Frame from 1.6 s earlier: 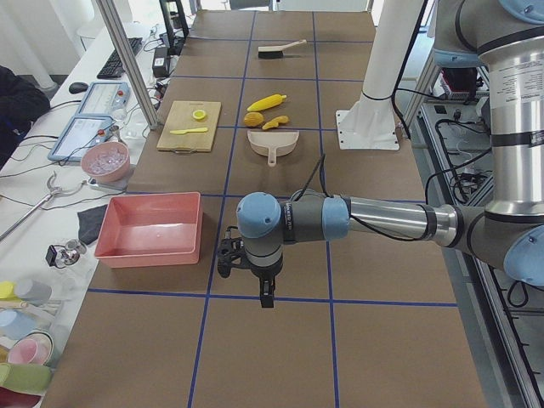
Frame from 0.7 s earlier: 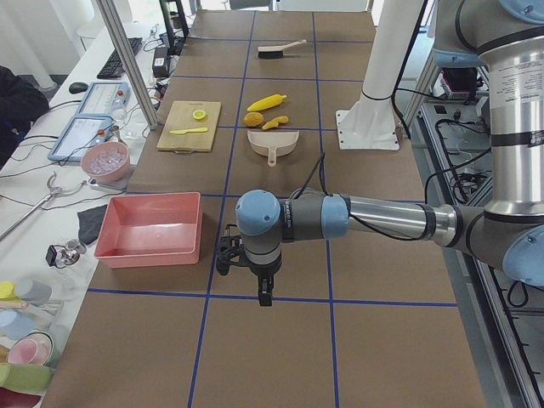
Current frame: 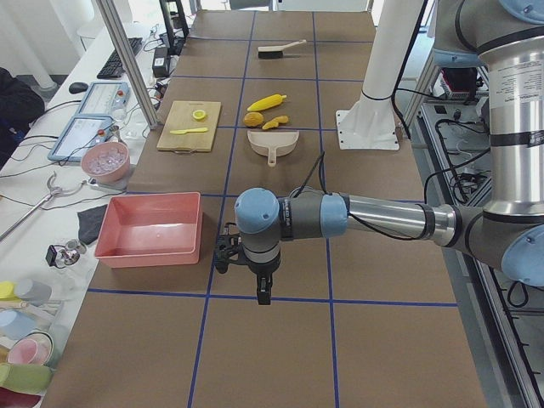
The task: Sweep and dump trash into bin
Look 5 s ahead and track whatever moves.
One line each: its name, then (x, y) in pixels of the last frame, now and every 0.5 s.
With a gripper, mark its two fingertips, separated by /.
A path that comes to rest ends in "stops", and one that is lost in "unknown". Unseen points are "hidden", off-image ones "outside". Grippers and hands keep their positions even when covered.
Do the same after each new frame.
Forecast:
robot's left gripper: (266, 298)/(268, 266) (261, 291)/(265, 260) (251, 279)/(256, 249) (226, 220)/(241, 198) (220, 162)/(241, 148) (235, 137)/(257, 128) (244, 123)/(266, 116) (246, 121)/(268, 117) (248, 126)/(270, 125) (256, 140)/(277, 138) (267, 146)/(288, 144)
robot's right gripper: (281, 1)/outside (281, 1)/outside (281, 1)/outside (282, 4)/outside (287, 14)/(286, 7) (296, 22)/(296, 15) (298, 31)/(298, 23) (298, 37)/(299, 30) (298, 43)/(299, 35) (299, 46)/(300, 38) (300, 47)/(301, 40)

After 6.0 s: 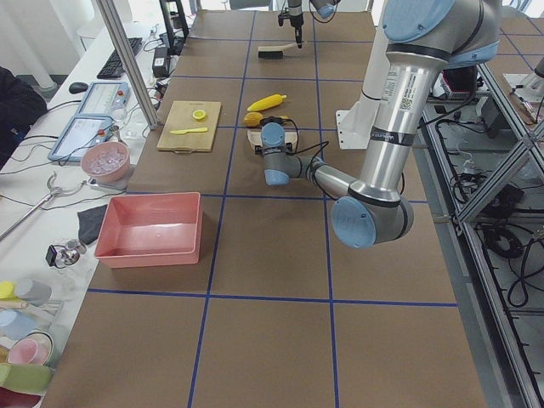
hand brush with black bristles: (277, 50) (277, 50) (276, 54) (274, 58) (272, 64) (272, 72) (273, 82) (274, 91) (274, 97) (274, 100) (274, 102)
yellow corn cob: (266, 103) (266, 103) (266, 103) (266, 103) (266, 103) (266, 103) (267, 104) (267, 105) (267, 109) (268, 113) (268, 115)
robot's right gripper: (301, 48)/(301, 44) (302, 47)/(302, 45) (302, 50)/(302, 48) (301, 54)/(301, 51) (300, 58)/(299, 55) (299, 69)/(299, 66) (302, 81)/(301, 78) (305, 88)/(304, 86) (304, 92)/(303, 89) (304, 94)/(303, 91) (305, 98)/(304, 95)

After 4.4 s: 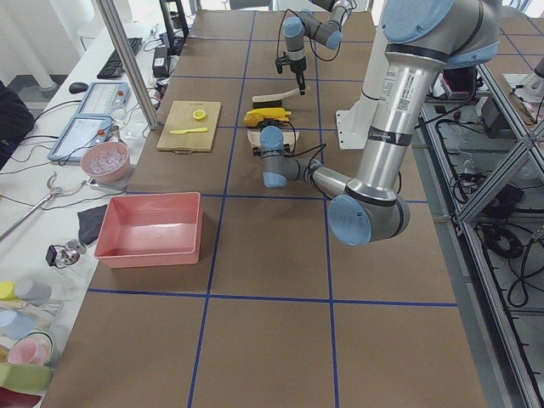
hand brush with black bristles: (274, 99) (274, 102) (275, 104) (275, 106) (275, 107) (270, 102) (264, 98) (258, 101) (251, 104) (252, 108) (255, 113)
robot's right gripper: (304, 94)/(303, 91) (304, 97)/(304, 94) (305, 100)/(305, 97) (306, 101)/(305, 98) (306, 102)/(305, 99) (305, 101)/(304, 99) (295, 89)/(294, 86) (287, 83)/(285, 80) (280, 92)/(277, 89) (278, 98)/(275, 95) (283, 101)/(280, 99)

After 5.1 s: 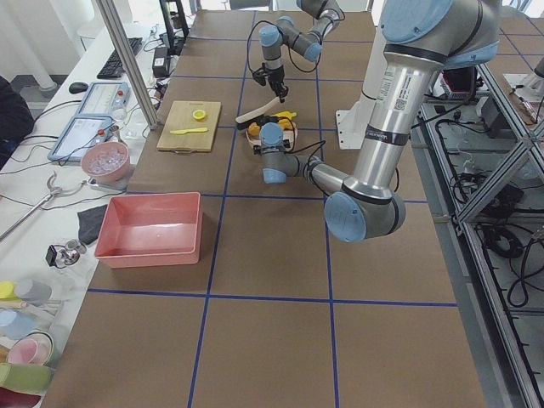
hand brush with black bristles: (256, 114) (252, 107) (253, 101) (264, 99) (275, 97) (284, 99) (291, 104) (290, 109) (289, 114) (287, 117) (284, 113)
yellow corn cob: (275, 118) (275, 118) (275, 118) (275, 118) (275, 118) (276, 118) (276, 119) (273, 123) (269, 128) (266, 132) (265, 132)
robot's right gripper: (283, 101)/(280, 99) (280, 97)/(277, 95) (279, 85)/(277, 83) (291, 84)/(290, 81) (304, 88)/(304, 85) (315, 91)/(315, 88) (321, 95)/(321, 92) (316, 104)/(316, 101) (313, 109)/(313, 106) (313, 115)/(313, 112) (314, 116)/(315, 113)

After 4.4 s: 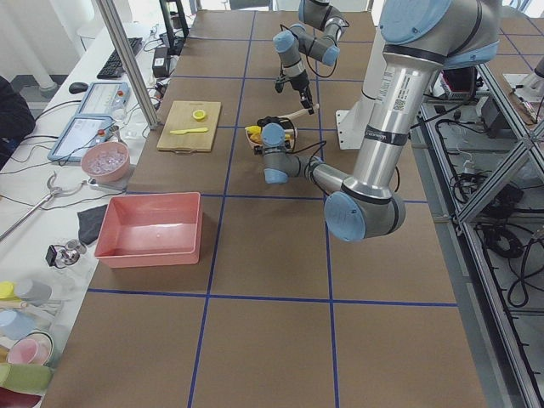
beige dustpan: (271, 141) (271, 141) (270, 141) (269, 140) (269, 140) (269, 140) (268, 136) (267, 132) (255, 132) (230, 138) (208, 147)
hand brush with black bristles: (287, 118) (285, 114) (283, 110) (280, 105) (278, 85) (275, 65) (275, 53) (276, 43) stops
yellow corn cob: (266, 132) (265, 132) (264, 132) (264, 133) (264, 132) (264, 132) (261, 128) (258, 124) (247, 121) (224, 130) (200, 144)
brown potato: (258, 138) (258, 138) (258, 139) (258, 139) (258, 139) (258, 139) (257, 136) (256, 132) (247, 131) (226, 140) (206, 157)
ginger root: (278, 139) hidden hidden hidden hidden hidden hidden hidden hidden (242, 138) (222, 147)
robot's left gripper: (262, 151)/(282, 148) (262, 151)/(282, 148) (262, 151)/(282, 147) (262, 151)/(282, 147) (262, 151)/(282, 148) (263, 151)/(281, 148) (269, 150)/(276, 149) (270, 146)/(277, 145) (263, 144)/(270, 142) (242, 141)/(248, 138) (223, 144)/(228, 138)
robot's right gripper: (313, 113)/(314, 109) (314, 117)/(314, 114) (313, 108)/(314, 105) (311, 99)/(312, 96) (305, 82)/(305, 79) (303, 61)/(303, 58) (304, 42)/(304, 39) (304, 32)/(304, 29) (303, 34)/(302, 32) stops

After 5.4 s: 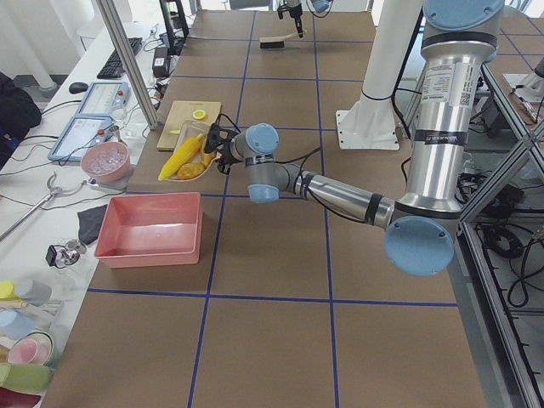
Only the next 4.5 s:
beige dustpan: (190, 154) (190, 169) (188, 177) (185, 178) (183, 175) (183, 171) (184, 168) (182, 164) (168, 154) (165, 141)
yellow corn cob: (181, 156) (172, 198) (174, 221) (184, 228) (190, 231) stops
brown potato: (190, 171) (192, 192) (190, 203) (187, 205) (180, 204) (176, 208) (176, 218) (176, 225) stops
ginger root: (207, 154) (200, 170) (182, 194) (153, 225) (139, 241) stops
robot's left gripper: (218, 161)/(221, 153) (222, 168)/(221, 158) (214, 179)/(211, 169) (211, 179)/(208, 169) (213, 169)/(210, 159) (212, 165)/(209, 156) (212, 165)/(209, 155) (208, 168)/(209, 158) (194, 163)/(199, 155) (186, 154)/(194, 150)
robot's right gripper: (303, 37)/(302, 34) (303, 37)/(302, 35) (303, 37)/(302, 35) (302, 37)/(301, 32) (297, 27)/(297, 20) (300, 11)/(300, 4) outside stops

